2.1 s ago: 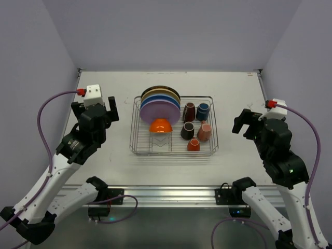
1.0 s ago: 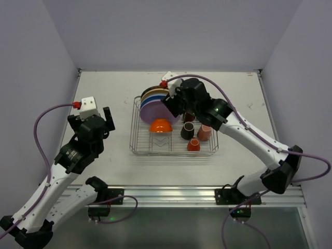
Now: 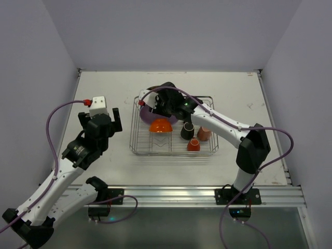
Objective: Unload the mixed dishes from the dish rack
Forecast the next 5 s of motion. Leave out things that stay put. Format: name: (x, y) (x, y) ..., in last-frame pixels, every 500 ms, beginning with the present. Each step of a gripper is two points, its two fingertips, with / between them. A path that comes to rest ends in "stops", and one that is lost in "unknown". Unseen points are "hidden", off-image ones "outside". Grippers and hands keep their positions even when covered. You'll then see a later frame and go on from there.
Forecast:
purple plate: (160, 113) (160, 113) (160, 113) (160, 113) (160, 113) (160, 114) (161, 113) (162, 110) (165, 104) (182, 97) (179, 105)
robot's left gripper: (94, 121)/(115, 118) (95, 121)/(116, 118) (96, 120)/(117, 118) (97, 120)/(118, 118) (97, 119)/(118, 117) (98, 119)/(118, 117) (99, 119)/(120, 117) (98, 118)/(119, 116) (112, 109)/(131, 113) (142, 100)/(156, 108) (159, 102)/(162, 105)
robot's right gripper: (162, 110)/(164, 103) (164, 104)/(166, 97) (161, 105)/(163, 98) (160, 106)/(161, 101) (159, 102)/(159, 101) (159, 103)/(159, 101) (160, 99)/(160, 98) (161, 95)/(161, 93) (172, 92)/(173, 90) (204, 89)/(205, 88) (197, 99)/(198, 98)

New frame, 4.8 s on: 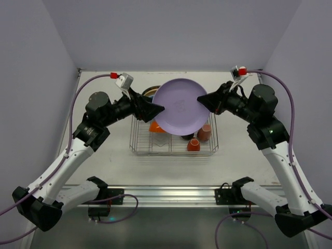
purple plate: (182, 107) (173, 100) (115, 87) (104, 99) (105, 103) stops
robot's left gripper: (155, 100)/(164, 107) (157, 100)/(157, 100) (91, 85)/(91, 85) (96, 112)/(97, 112) (90, 117)/(96, 103) (77, 102)/(86, 86) (91, 105)/(106, 97) (93, 107)/(111, 101) (92, 110)/(111, 104) stops
robot's right gripper: (199, 98)/(200, 97) (191, 101)/(203, 96) (207, 97)/(223, 97) (201, 102)/(216, 100) (193, 103)/(207, 100) (171, 95)/(182, 86) (165, 99)/(170, 91) (165, 102)/(167, 95) (162, 99)/(164, 95) stops

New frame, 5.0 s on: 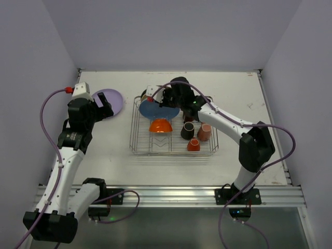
blue plate: (159, 109) (160, 96) (171, 86) (188, 86) (188, 85) (187, 85) (173, 86) (137, 75) (98, 80) (104, 95) (106, 101)
robot's left gripper: (91, 110)/(110, 105) (93, 110)/(111, 104) (129, 93)/(138, 95) (152, 86)/(159, 90) (153, 87)/(161, 92) (156, 86)/(164, 90) (159, 81)/(160, 81) (143, 77)/(144, 76) (84, 90)/(85, 89) (91, 103)/(91, 102) (87, 105)/(92, 97)
robot's right gripper: (162, 97)/(162, 96) (164, 89)/(164, 88) (199, 74)/(201, 73) (205, 89)/(206, 90) (208, 87)/(209, 87) (203, 89)/(204, 89) (196, 90)/(197, 91) (191, 88)/(205, 91) (195, 101)/(209, 103) (193, 104)/(206, 104) (193, 104)/(207, 104)

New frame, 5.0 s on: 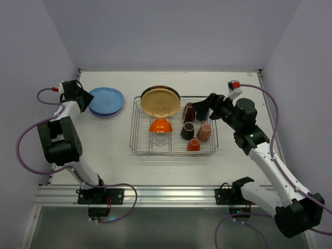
yellow plate: (160, 103) (160, 103) (160, 103) (160, 103) (160, 103) (160, 104) (160, 105) (160, 104) (160, 103) (160, 98) (175, 91)
robot's left gripper: (87, 105)/(92, 98) (86, 105)/(96, 92) (92, 97)/(106, 85) (94, 108)/(111, 101) (97, 113)/(114, 107) (98, 112)/(115, 107) (98, 112)/(115, 107) (99, 112)/(116, 107) (99, 112)/(116, 107) (99, 112)/(116, 107) (117, 104)/(131, 104)
robot's right gripper: (193, 104)/(207, 104) (193, 105)/(207, 104) (179, 102)/(193, 95) (164, 93)/(173, 82) (162, 100)/(167, 89) (162, 99)/(166, 90) (161, 97)/(163, 94) (162, 98)/(163, 96) (163, 99)/(163, 97) (164, 92)/(164, 89) (173, 86)/(175, 84)

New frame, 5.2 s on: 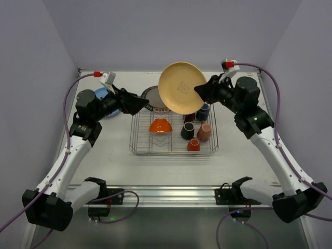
yellow plate: (183, 88) (180, 104) (180, 102) (132, 83) (97, 82) (99, 92) (103, 94) (104, 99) (106, 100) stops
robot's left gripper: (138, 95)/(148, 100) (151, 90)/(161, 95) (161, 95)/(161, 95) (131, 86)/(131, 86) (76, 91)/(76, 91) (89, 103)/(89, 103) (92, 104)/(92, 103) (91, 106)/(93, 102) (93, 107)/(98, 100) (91, 105)/(102, 93) (82, 84)/(98, 73)
robot's right gripper: (195, 88)/(197, 88) (192, 103)/(194, 103) (192, 103)/(194, 103) (191, 102)/(202, 100) (197, 104)/(211, 103) (197, 106)/(212, 105) (196, 108)/(210, 107) (196, 108)/(210, 106) (196, 108)/(209, 106) (195, 109)/(209, 107) (183, 97)/(197, 90)

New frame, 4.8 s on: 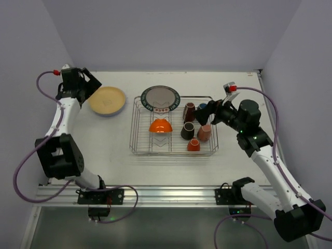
white plate with green lettered rim: (160, 99) (160, 99) (160, 99) (160, 98) (159, 98) (161, 94) (168, 82) (179, 80) (180, 94) stops
robot's left gripper: (88, 96)/(100, 84) (87, 103)/(104, 96) (93, 113)/(110, 106) (95, 112)/(112, 107) (95, 112)/(112, 107) (95, 112)/(112, 107) (95, 112)/(112, 107) (119, 94)/(132, 93) (148, 88)/(158, 91) (159, 89)/(159, 89) (160, 91)/(160, 91)
robot's right gripper: (192, 112)/(205, 107) (171, 89)/(183, 76) (169, 92)/(172, 84) (167, 89)/(168, 86) (167, 89)/(167, 88) (168, 87)/(168, 86) (174, 80)/(175, 79) (208, 77)/(208, 77) (197, 99)/(197, 99) (194, 100)/(194, 100) (192, 101)/(195, 101)

